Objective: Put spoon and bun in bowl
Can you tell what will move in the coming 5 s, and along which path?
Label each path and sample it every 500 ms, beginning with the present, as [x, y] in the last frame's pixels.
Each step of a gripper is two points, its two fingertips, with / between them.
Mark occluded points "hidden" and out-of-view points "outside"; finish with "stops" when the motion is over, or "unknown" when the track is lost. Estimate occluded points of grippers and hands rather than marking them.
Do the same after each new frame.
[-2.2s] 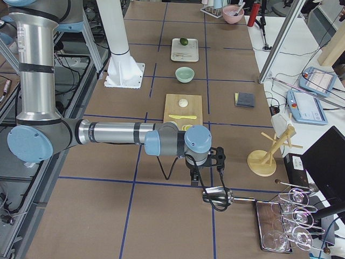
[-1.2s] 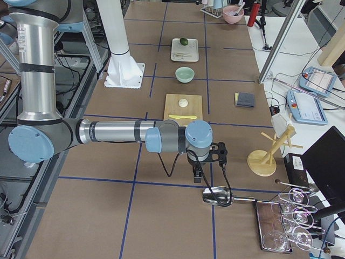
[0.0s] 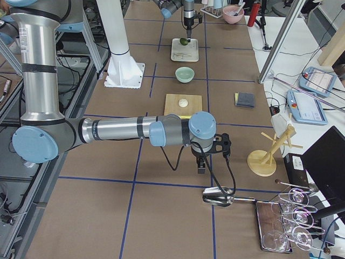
robot's left gripper: [189, 38]/[189, 43] [187, 47]/[187, 53] [185, 51]/[185, 56] [184, 53]/[184, 57] [184, 55]/[184, 56] [186, 52]/[186, 53] [190, 51]/[191, 52] [190, 61]/[190, 62] [190, 67]/[190, 67] [191, 70]/[191, 70] [191, 67]/[193, 68]
robot's right gripper: [200, 149]/[201, 168] [201, 131]/[201, 148] [202, 120]/[201, 137] [202, 118]/[201, 135] [202, 118]/[201, 135] [201, 112]/[199, 129] [202, 102]/[200, 117] [201, 92]/[199, 106] [197, 89]/[196, 101] [193, 87]/[192, 99] [188, 90]/[188, 101]

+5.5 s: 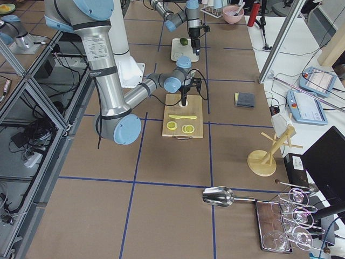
white bun: [183, 103] [183, 101] [183, 99] [184, 88] [184, 77] [184, 73] [184, 73] [183, 73] hidden hidden hidden
robot's left gripper: [195, 55]/[198, 56] [199, 43]/[202, 45] [207, 28]/[208, 31] [208, 13]/[206, 18] outside/[203, 6] outside outside outside outside outside outside
robot's right gripper: [184, 95]/[184, 106] [183, 100]/[183, 104] [184, 98]/[184, 99] [189, 83]/[189, 84] [190, 72]/[190, 73] [187, 68]/[187, 70] [186, 65]/[187, 71] [188, 61]/[189, 71] [193, 63]/[194, 74] [202, 75]/[204, 87] [207, 95]/[211, 108]

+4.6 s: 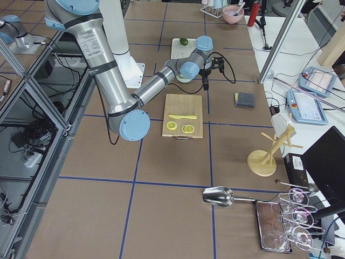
robot's right gripper: [203, 77]/[205, 89] [208, 99]/[211, 111] [209, 124]/[214, 138] [203, 151]/[208, 169] [195, 165]/[198, 185] [192, 170]/[194, 190] [191, 171]/[192, 191] [194, 169]/[194, 189] [196, 168]/[195, 188] stops

